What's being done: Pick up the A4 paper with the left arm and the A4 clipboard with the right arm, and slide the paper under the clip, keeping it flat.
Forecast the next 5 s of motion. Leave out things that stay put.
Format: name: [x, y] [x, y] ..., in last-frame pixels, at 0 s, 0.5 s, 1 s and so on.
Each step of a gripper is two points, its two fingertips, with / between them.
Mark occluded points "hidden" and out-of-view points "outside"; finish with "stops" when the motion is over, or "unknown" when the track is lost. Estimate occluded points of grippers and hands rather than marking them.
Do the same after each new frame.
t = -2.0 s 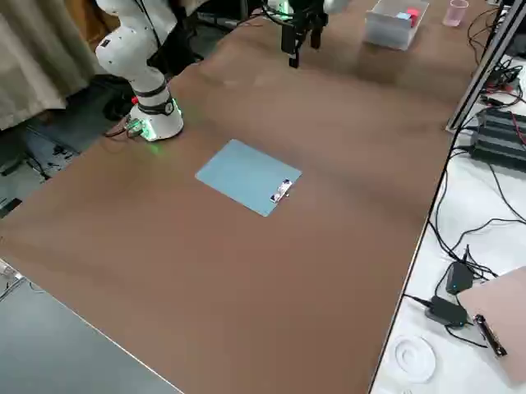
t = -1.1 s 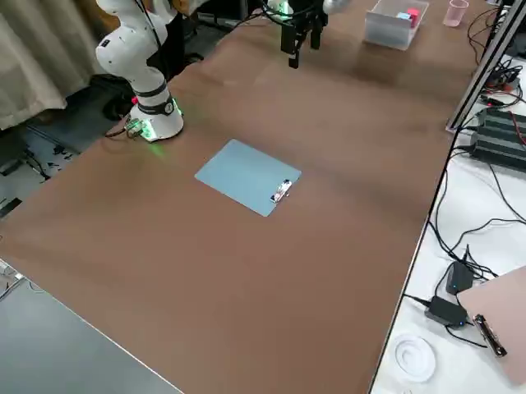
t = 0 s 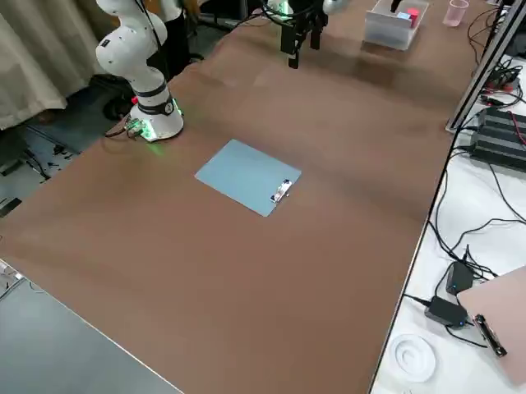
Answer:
white A4 paper sheet: [390, 27] [390, 27] [390, 27] [390, 27] [390, 27] [392, 23] [395, 14] [395, 9] [395, 5] [404, 8] [406, 9]
robot's left gripper: [392, 11]/outside [388, 19]/[395, 5] [388, 23]/[394, 10] [385, 27]/[391, 14] [387, 25]/[390, 20] [391, 16]/[391, 16] outside outside outside outside outside
robot's right gripper: [294, 67]/[313, 50] [290, 78]/[315, 63] [275, 147]/[306, 138] [273, 186]/[302, 185] [275, 201]/[301, 204] [275, 186]/[298, 193] [272, 185]/[293, 193] [274, 186]/[294, 193] [275, 187]/[294, 194] [277, 190]/[293, 196] [282, 191]/[290, 194]

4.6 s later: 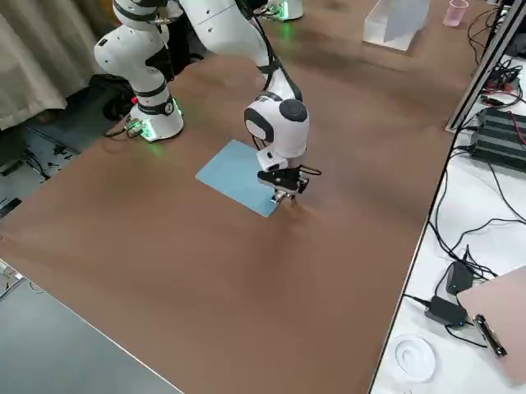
light blue clipboard: [250, 177] [249, 179] [249, 181] [251, 181] [263, 172] [276, 164] [288, 156] [310, 123] [325, 102] [331, 99] [338, 97]
robot's right gripper: [278, 190]/[292, 196] [282, 191]/[290, 194] [282, 191]/[290, 194] [284, 192]/[292, 195] [286, 188]/[293, 192] [293, 183]/[300, 186] [322, 157]/[329, 160] [343, 121]/[350, 124] [356, 98]/[363, 100] [369, 95]/[370, 95] [376, 91]/[382, 91]

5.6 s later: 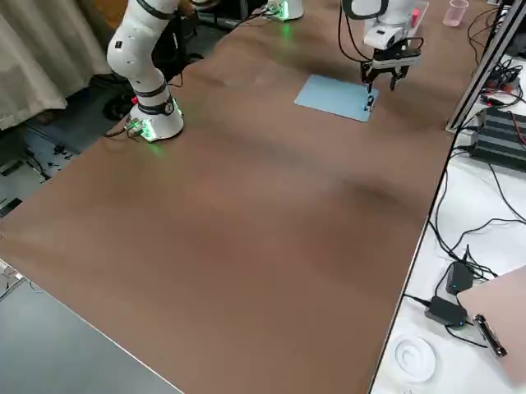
white A4 paper sheet: [390, 12] [371, 31] [353, 50] [366, 59] [388, 66] [376, 76] [364, 87] [347, 90] [334, 92] [336, 90] [338, 89]
robot's left gripper: outside [379, 3]/[379, 3] [354, 25]/[354, 25] [370, 20]/[370, 20] [387, 33]/[387, 33] [376, 46]/[376, 46] [354, 61]/[353, 61] [338, 65]/[338, 65] [316, 69]/[316, 69] [320, 66]/[320, 66] [326, 65]/[326, 65]
robot's right gripper: [369, 91]/[390, 89] [343, 102]/[364, 89] [293, 80]/[314, 63] [289, 67]/[306, 50] [297, 71]/[313, 54] [311, 76]/[328, 58] [309, 76]/[326, 59] [304, 77]/[321, 60] stops

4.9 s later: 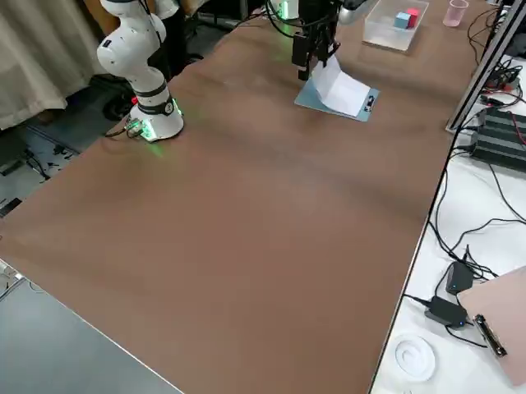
robot's left gripper: [324, 65]/[324, 65] [329, 65]/[328, 65] [330, 67]/[330, 67] [330, 68]/[329, 68] [334, 67]/[325, 66] [342, 41]/[321, 40] [369, 14]/[348, 14] outside outside outside outside

